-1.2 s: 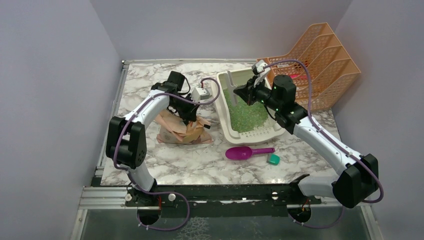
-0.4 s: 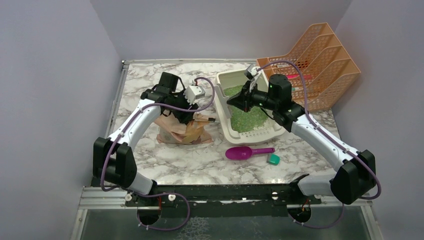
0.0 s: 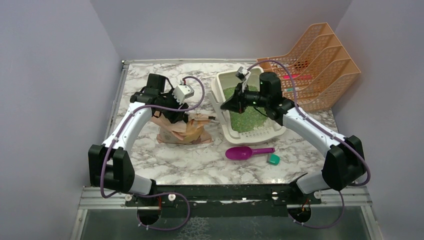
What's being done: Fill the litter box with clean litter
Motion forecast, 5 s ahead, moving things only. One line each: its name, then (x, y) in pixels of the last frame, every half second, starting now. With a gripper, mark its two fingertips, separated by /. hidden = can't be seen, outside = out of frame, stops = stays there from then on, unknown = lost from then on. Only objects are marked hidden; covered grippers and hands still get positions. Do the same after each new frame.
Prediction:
long white bag clip: (216, 107) (205, 94) (200, 106) (200, 117) (199, 122) stops
robot's left gripper: (176, 109)/(182, 118) (179, 117)/(179, 117) (178, 119)/(178, 119) (178, 118)/(178, 118) (179, 117)/(179, 117) (178, 115)/(178, 115) (177, 109)/(184, 120) (180, 119)/(180, 120) (176, 122)/(176, 122) stops
robot's right gripper: (222, 106)/(222, 105) (211, 93)/(212, 93) (201, 105)/(201, 105) (206, 116)/(206, 115) (206, 122)/(206, 121) (202, 121)/(202, 120) stops

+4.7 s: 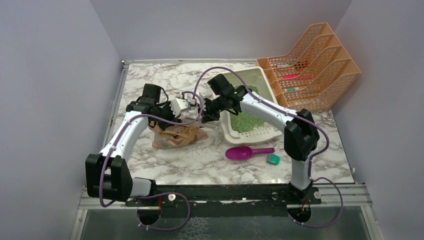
robot's left gripper: (174, 123)/(175, 123) (174, 123)/(174, 123) (174, 124)/(174, 124) (176, 121)/(176, 121) (177, 120)/(177, 120) (176, 118)/(176, 118) (178, 117)/(179, 118) (174, 100)/(183, 111) (152, 81)/(174, 91) (147, 83)/(169, 82) (136, 83)/(158, 77)
robot's right gripper: (203, 122)/(203, 121) (200, 121)/(200, 120) (196, 123)/(196, 122) (198, 125)/(198, 125) (196, 127)/(196, 126) (194, 125)/(194, 123) (197, 125)/(200, 118) (204, 110)/(211, 98) (216, 95)/(231, 83) (246, 76)/(268, 72) (246, 80)/(265, 78)

